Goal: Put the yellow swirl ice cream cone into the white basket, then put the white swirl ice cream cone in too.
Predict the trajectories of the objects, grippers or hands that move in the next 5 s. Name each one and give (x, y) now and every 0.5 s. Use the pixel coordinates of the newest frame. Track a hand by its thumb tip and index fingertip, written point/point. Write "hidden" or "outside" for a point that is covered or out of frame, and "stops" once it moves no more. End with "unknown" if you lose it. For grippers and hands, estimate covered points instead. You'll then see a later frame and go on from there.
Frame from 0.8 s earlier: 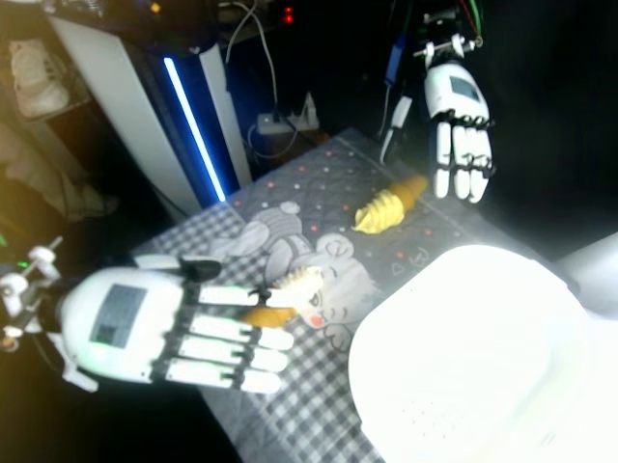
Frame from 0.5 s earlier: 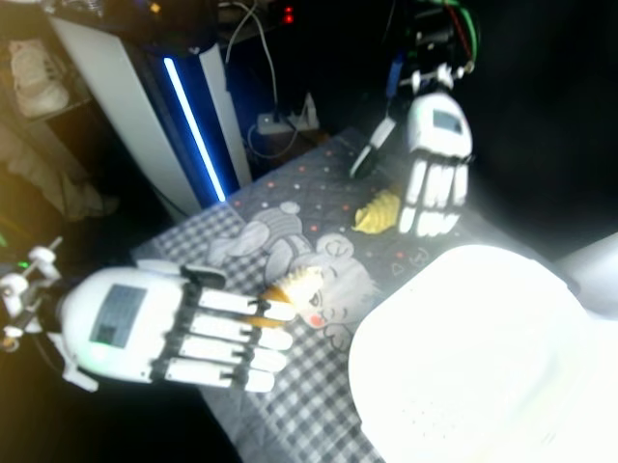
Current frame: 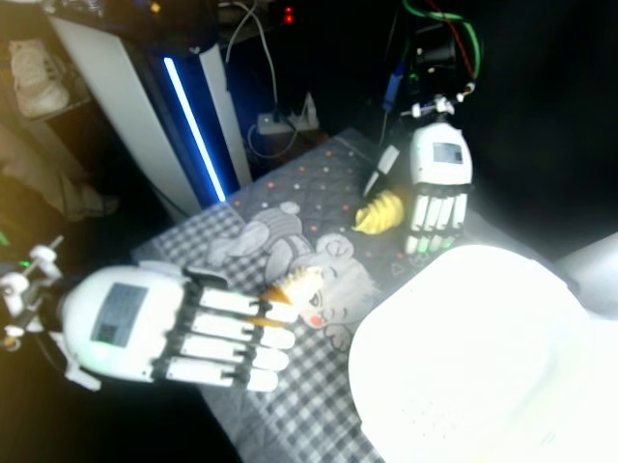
yellow swirl ice cream cone: (390, 205) (394, 207) (440, 201) (467, 244) (469, 280) (476, 286) stops
white swirl ice cream cone: (286, 297) (286, 297) (286, 297) (286, 297) (286, 297) (286, 297) (285, 299) (284, 302) (283, 304) (317, 289) (438, 284)
left robot hand: (226, 283)/(296, 313) (226, 284)/(296, 316) (229, 287)/(298, 320) (235, 288)/(303, 319) (236, 267)/(307, 290) (232, 233)/(311, 244) (242, 242)/(317, 250) (255, 261)/(323, 269) (264, 276)/(318, 277) (289, 264)/(343, 260) (410, 256)/(481, 262)
right robot hand: (366, 196)/(410, 253) (371, 196)/(407, 239) (406, 196)/(457, 233) (419, 251)/(488, 277) (410, 246)/(491, 267) (406, 174)/(499, 201) (396, 149)/(485, 171) (384, 136)/(466, 150) (376, 127)/(453, 137) (372, 128)/(446, 141) (375, 132)/(451, 145)

